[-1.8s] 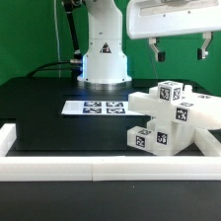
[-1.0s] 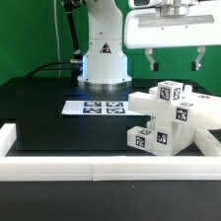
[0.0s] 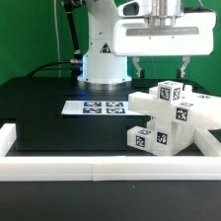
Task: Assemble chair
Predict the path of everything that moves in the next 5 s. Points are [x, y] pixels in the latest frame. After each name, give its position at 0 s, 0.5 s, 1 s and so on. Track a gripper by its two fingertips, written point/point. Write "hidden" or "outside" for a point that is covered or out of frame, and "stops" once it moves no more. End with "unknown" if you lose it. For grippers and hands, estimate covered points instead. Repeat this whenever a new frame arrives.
white tagged cube nut: [158, 116] [158, 116] [158, 116] [158, 116] [158, 116] [158, 116] [158, 116] [158, 116] [158, 116] hidden [158, 92]
gripper: [145, 78]/[176, 78] [146, 78]/[176, 79] [147, 84]/[176, 85] [146, 88]/[176, 90] [142, 100]/[171, 102] [146, 109]/[174, 111] [147, 110]/[176, 113] [146, 116]/[174, 119] [150, 117]/[169, 119] [153, 117]/[165, 119] [149, 102]/[161, 103]

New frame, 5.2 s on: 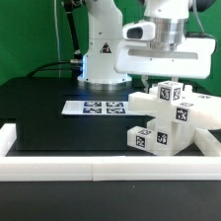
white tagged cube nut: [158, 92] [164, 73] [168, 67] [176, 62] [182, 62] [186, 67] [188, 71] [191, 75] [191, 78] [190, 81] [190, 81]
gripper: [152, 93]/[165, 94] [158, 73]/[171, 73] [160, 70]/[173, 70] [171, 61]/[186, 61] [170, 64]/[185, 64] [181, 73]/[197, 73] [180, 73]/[196, 74] [183, 78]/[198, 79] [181, 81]/[196, 81] [181, 84]/[196, 84] [181, 84]/[196, 84]

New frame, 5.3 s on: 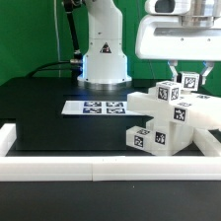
gripper: [181, 84]/[196, 84] [181, 83]/[196, 84] [181, 83]/[197, 85] [183, 82]/[196, 85] [185, 82]/[195, 85] [179, 80]/[203, 87] [177, 81]/[211, 86] [175, 82]/[211, 85] [174, 84]/[206, 84] [179, 85]/[198, 85] [181, 85]/[195, 85]

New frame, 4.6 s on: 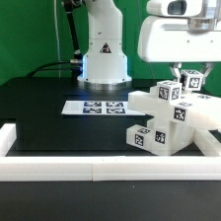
white tagged cube nut: [192, 80] [191, 80] [190, 81] [186, 81] [186, 81] [186, 81] [187, 81] stops
gripper: [182, 85]/[196, 85] [181, 85]/[195, 85] [179, 85]/[195, 86] [179, 85]/[194, 87] [181, 85]/[194, 88] [183, 85]/[193, 88] [186, 85]/[193, 88] [182, 82]/[199, 90] [176, 83]/[207, 89] [174, 84]/[209, 88] [171, 86]/[206, 87]

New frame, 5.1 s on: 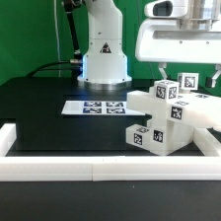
gripper: [171, 86]/[205, 87] [180, 86]/[195, 87] [179, 86]/[193, 87] [180, 85]/[193, 88] [181, 85]/[191, 88] [183, 85]/[190, 89] [181, 83]/[197, 91] [176, 83]/[203, 90] [174, 85]/[209, 88] [173, 86]/[208, 87] [175, 86]/[196, 87]

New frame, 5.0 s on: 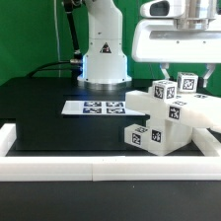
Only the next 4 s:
gripper: [175, 86]/[196, 87] [178, 87]/[192, 87] [178, 86]/[192, 88] [181, 86]/[193, 88] [184, 86]/[193, 89] [181, 85]/[198, 90] [176, 84]/[207, 90] [172, 86]/[208, 88] [170, 87]/[205, 88]

